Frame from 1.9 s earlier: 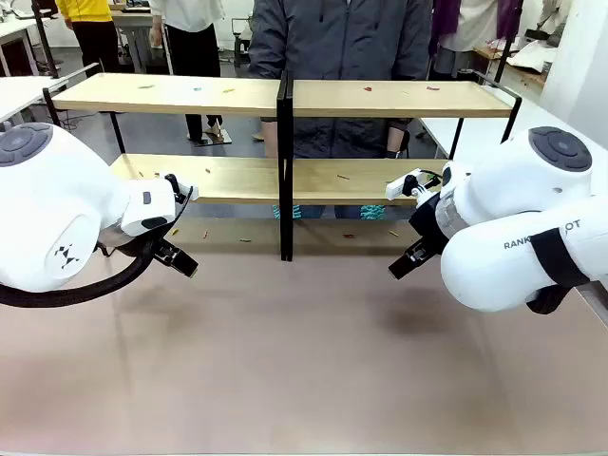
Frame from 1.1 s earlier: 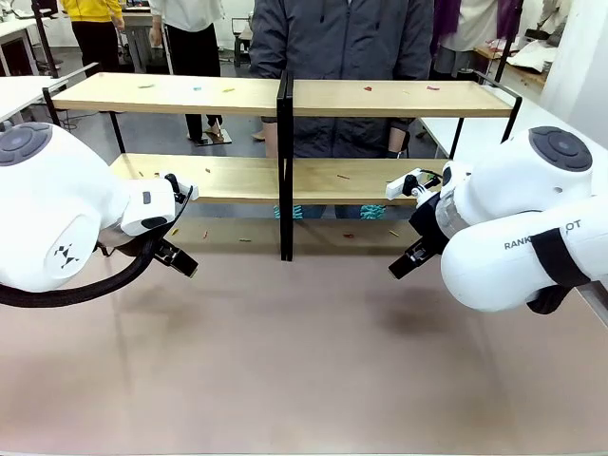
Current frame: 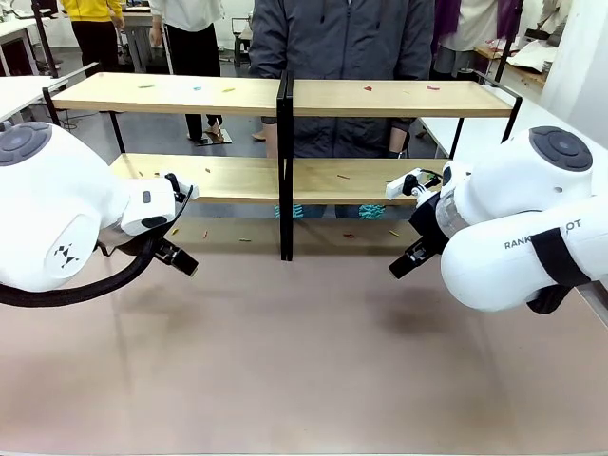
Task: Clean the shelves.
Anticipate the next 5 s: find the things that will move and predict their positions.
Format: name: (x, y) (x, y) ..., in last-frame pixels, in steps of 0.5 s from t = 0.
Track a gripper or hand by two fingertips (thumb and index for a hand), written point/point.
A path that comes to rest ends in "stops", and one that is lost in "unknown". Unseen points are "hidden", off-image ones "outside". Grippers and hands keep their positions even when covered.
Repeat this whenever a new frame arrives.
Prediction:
turquoise fluffy duster: (377, 197) (377, 197) (373, 195) (354, 115) (344, 36) (362, 10) (385, 4) (401, 3) (412, 10) (413, 16) (413, 20)
hand on the right: (385, 180)/(389, 192) (386, 180)/(389, 192) (384, 180)/(388, 192) (369, 100)/(359, 113) (351, 23)/(334, 32) (362, 2)/(348, 5) (386, 0)/(376, 0) (390, 0)/(382, 4) (391, 12)/(381, 21) (390, 17)/(380, 27) (390, 20)/(381, 29)
robot's left gripper: (195, 270)/(162, 249) (169, 127)/(121, 91) (118, 97)/(58, 50) (121, 64)/(56, 38) (135, 51)/(72, 42) (147, 71)/(85, 58) (148, 81)/(87, 67) stops
robot's right gripper: (423, 249)/(392, 270) (481, 122)/(438, 151) (538, 73)/(485, 106) (544, 72)/(490, 103) (541, 80)/(488, 109) (542, 80)/(490, 108) (541, 80)/(489, 109) (512, 103)/(458, 122) (503, 90)/(443, 98) (511, 69)/(445, 75) (503, 82)/(439, 88)

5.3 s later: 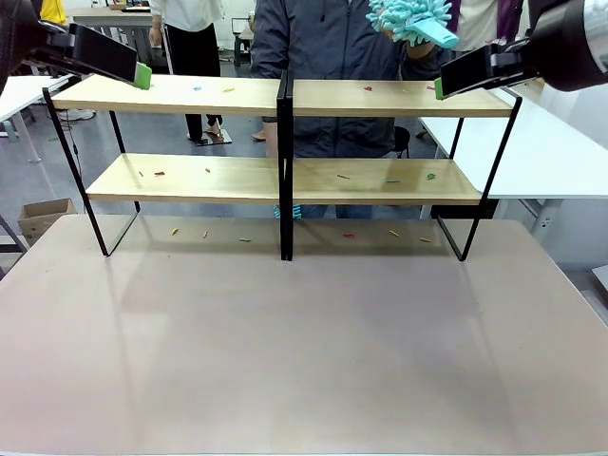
turquoise fluffy duster: (413, 22) (417, 22) (422, 21) (424, 22) (426, 23) (427, 25) (454, 19) (480, 12) hidden hidden hidden
turquoise fluffy duster: (285, 198) (285, 198) (285, 198) (285, 198) (285, 198) (285, 198) (290, 199) (296, 200) (290, 205) (278, 211) (284, 203)
hand on the left: (280, 182)/(275, 192) (280, 182)/(275, 192) (280, 182)/(275, 192) (280, 182)/(275, 192) (280, 182)/(275, 192) (280, 182)/(275, 192) (285, 184)/(280, 193) (290, 186)/(285, 196) (283, 195)/(278, 205) (271, 207)/(266, 216) (275, 198)/(269, 208)
hand on the right: (391, 21)/(382, 30) (394, 20)/(383, 27) (398, 18)/(385, 19) (400, 18)/(387, 14) (402, 20)/(389, 15) (404, 21)/(390, 15) (397, 23)/(388, 25) (395, 89)/(394, 99) (395, 194)/(399, 203) (381, 207)/(385, 216) (366, 198)/(371, 209)
robot's right gripper: (503, 82)/(440, 89) (516, 76)/(480, 46) (516, 62)/(493, 12) (456, 58)/(443, 5) (449, 50)/(441, 17) (444, 52)/(437, 24) (442, 45)/(441, 38) (599, 3)/outside outside outside outside

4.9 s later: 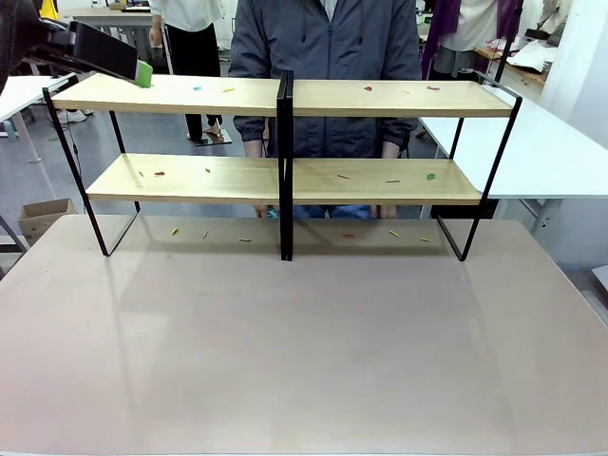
turquoise fluffy duster: hidden hidden (600, 105) (581, 241) (532, 305) (478, 272) (475, 260) (438, 279) (408, 274) (397, 276) (386, 273)
turquoise fluffy duster: (276, 211) (316, 171) (331, 148) (357, 65) (378, 50) (345, 51) (329, 59) (314, 70) (317, 49) (307, 111) (276, 209)
small red scrap: (368, 88) (368, 88) (368, 88) (368, 88) (368, 88) (368, 88) (360, 100) hidden (280, 273) stops
hand on the left: (269, 208)/(263, 218) (299, 157)/(293, 169) (304, 139)/(300, 156) (317, 65)/(311, 77) (333, 35)/(330, 50) (297, 30)/(289, 46) (274, 38)/(263, 56) (259, 35)/(243, 54) (266, 33)/(253, 51) (280, 101)/(272, 116) (268, 194)/(264, 205)
hand on the right: (376, 208)/(383, 218) (327, 160)/(323, 173) (366, 154)/(362, 167) (398, 180)/(402, 193) (395, 179)/(399, 191) (396, 180)/(400, 192) (394, 180)/(398, 193) (390, 179)/(393, 191) (387, 180)/(390, 192) (383, 187)/(385, 199) (378, 199)/(379, 211)
robot's right gripper: outside outside outside outside outside (526, 282)/(523, 283) (524, 282)/(521, 283) (484, 305)/(481, 306) (441, 300)/(437, 300) (436, 304)/(432, 304) (418, 299)/(414, 299)

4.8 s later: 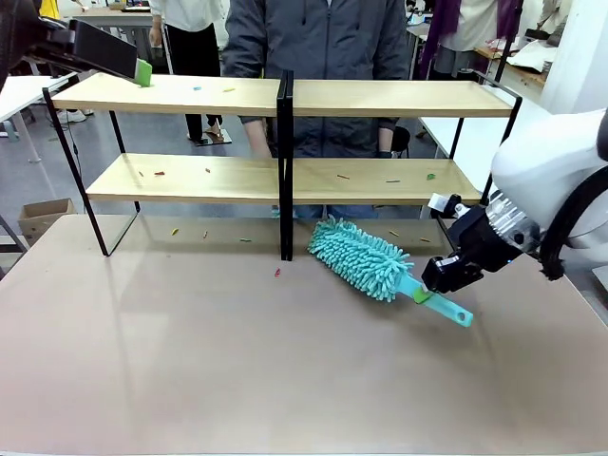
turquoise fluffy duster: (388, 275) (384, 270) (403, 263) (433, 256) (449, 264) (471, 280) (527, 319) (561, 255) (561, 306) (575, 285) (605, 17)
turquoise fluffy duster: (276, 209) hidden (266, 213) (267, 194) (239, 112) (206, 126) (133, 142) (84, 198) (182, 123) (260, 186) (264, 213)
hand on the left: (273, 185)/(267, 197) (262, 206)/(258, 217) (264, 205)/(259, 216) (256, 149)/(250, 160) (231, 74)/(218, 83) (211, 80)/(197, 86) (176, 85)/(161, 91) (122, 156)/(99, 152) (201, 93)/(188, 101) (249, 145)/(237, 155) (261, 204)/(257, 214)
hand on the right: (378, 194)/(379, 206) (377, 208)/(380, 218) (382, 205)/(385, 214) (375, 193)/(371, 206) (393, 184)/(395, 196) (386, 182)/(388, 194) (383, 184)/(385, 196) (381, 184)/(382, 196) (372, 195)/(367, 208) (359, 199)/(350, 209) (359, 208)/(360, 218)
robot's right gripper: (420, 301)/(416, 301) (415, 298)/(410, 298) (430, 292)/(425, 292) (449, 283)/(443, 281) (464, 292)/(458, 290) (488, 306)/(481, 304) (569, 344)/(561, 341) outside/(604, 290) outside outside outside

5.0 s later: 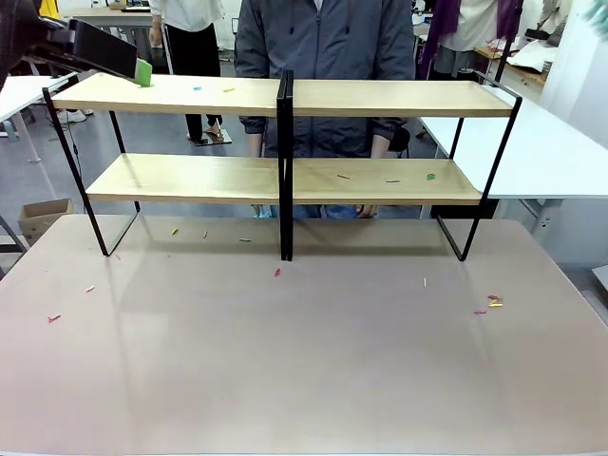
turquoise fluffy duster: (605, 17) (604, 27) (604, 29) (603, 33) (579, 138) (578, 180) (528, 108) (423, 72) (408, 57) (377, 46) (336, 35)
turquoise fluffy duster: (264, 213) hidden (280, 187) (314, 123) (318, 135) (368, 141) (412, 145) (440, 148) (423, 138) (368, 160) (306, 189)
hand on the left: (261, 204)/(257, 214) (258, 207)/(254, 217) (280, 145)/(271, 156) (313, 84)/(300, 93) (333, 87)/(321, 96) (367, 93)/(358, 122) (405, 116)/(391, 131) (421, 126)/(410, 141) (398, 120)/(388, 133) (350, 143)/(343, 156) (298, 174)/(294, 188)
hand on the right: (359, 208)/(360, 218) (377, 209)/(378, 218) (385, 198)/(380, 208) (409, 184)/(411, 196) (411, 177)/(413, 188) outside outside outside outside outside outside
robot's right gripper: outside outside outside outside outside outside outside (458, 120)/(457, 123) (487, 119)/(485, 122) (375, 45)/(369, 46) (330, 25)/(324, 27)

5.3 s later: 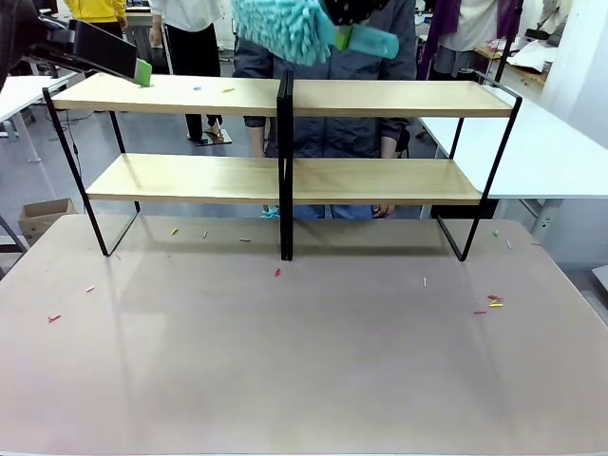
turquoise fluffy duster: (312, 28) (290, 59) (259, 70) (220, 75) (198, 74) (202, 62) (213, 40) (228, 2) hidden hidden hidden
turquoise fluffy duster: (269, 207) hidden (264, 192) (256, 200) (187, 204) (161, 200) (152, 198) hidden hidden hidden hidden
small blue scrap: (197, 88) (197, 88) (197, 88) hidden hidden hidden (127, 306) stops
hand on the left: (267, 193)/(265, 207) (257, 185)/(251, 195) (250, 150)/(242, 159) (263, 151)/(253, 160) (225, 160)/(211, 163) (214, 162)/(198, 163) (223, 166)/(209, 169) (264, 189)/(257, 199) (267, 206)/(261, 216) stops
hand on the right: (376, 207)/(375, 217) (373, 209)/(379, 218) (373, 205)/(373, 214) (377, 200)/(370, 209) (379, 201)/(372, 211) (379, 201)/(372, 210) (378, 201)/(372, 210) (376, 202)/(370, 211) (378, 205)/(375, 214) (380, 199)/(380, 209) (382, 193)/(384, 204)
robot's right gripper: (348, 43)/(342, 45) (322, 84)/(315, 87) (286, 84)/(279, 86) (248, 88)/(241, 90) (230, 94)/(224, 95) (252, 84)/(248, 84) (306, 49)/(305, 46) outside outside outside outside

